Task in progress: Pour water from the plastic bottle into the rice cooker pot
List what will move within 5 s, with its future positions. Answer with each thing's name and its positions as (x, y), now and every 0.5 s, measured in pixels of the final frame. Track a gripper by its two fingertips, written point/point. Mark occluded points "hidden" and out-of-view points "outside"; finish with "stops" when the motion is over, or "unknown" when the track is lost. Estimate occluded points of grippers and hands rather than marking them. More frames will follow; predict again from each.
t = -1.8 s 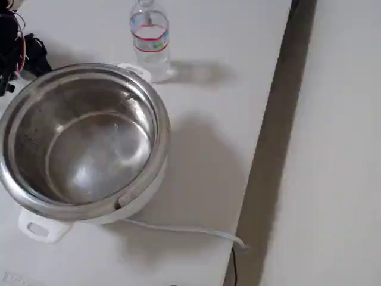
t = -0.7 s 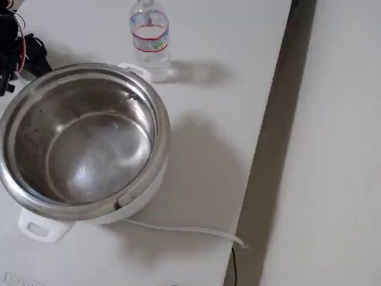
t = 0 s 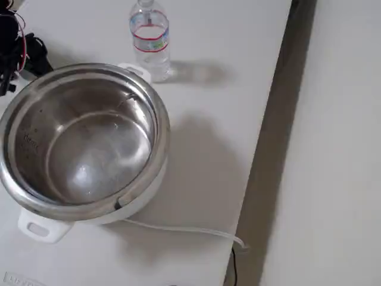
clear plastic water bottle: (151, 39) (151, 39) (151, 39) (152, 40) (156, 41) (158, 43) (152, 41) (113, 22) (90, 17) (91, 34) (92, 51)
black robot gripper: (58, 88)/(63, 83) (88, 83)/(90, 67) (118, 78)/(118, 51) (146, 74)/(143, 37) (166, 69)/(162, 33) (170, 67)/(166, 40) (171, 66)/(167, 48) outside outside outside (118, 23)/(110, 13)

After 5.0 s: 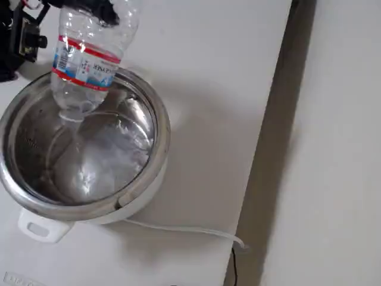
clear plastic water bottle: (92, 51) (88, 50) (84, 49) (80, 48) (77, 48) (73, 51) (73, 52) (77, 51) (89, 43) (109, 24) (130, 5)
black robot gripper: (118, 23)/(110, 13) (114, 19)/(106, 10) (110, 16)/(102, 8) (106, 12)/(98, 5) (105, 14)/(96, 6) (102, 16)/(94, 8) (103, 18)/(95, 13) (111, 17)/(104, 24) (119, 16)/(113, 26) (131, 14)/(126, 14) (142, 12)/(138, 1)

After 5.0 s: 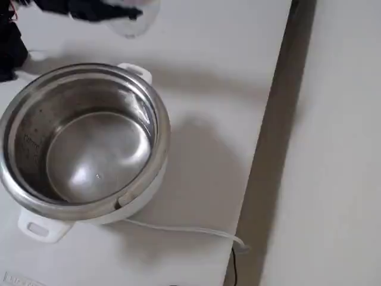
clear plastic water bottle: (130, 5) (148, 38) (161, 58) (168, 58) (170, 59) stops
black robot gripper: (142, 12)/(138, 1) (159, 53)/(154, 39) (170, 80)/(166, 63) (175, 86)/(169, 64) (169, 87)/(165, 61) (155, 85)/(156, 54) (142, 83)/(146, 47) (120, 83)/(125, 55) (97, 83)/(101, 66) (73, 83)/(77, 78) (60, 88)/(65, 84)

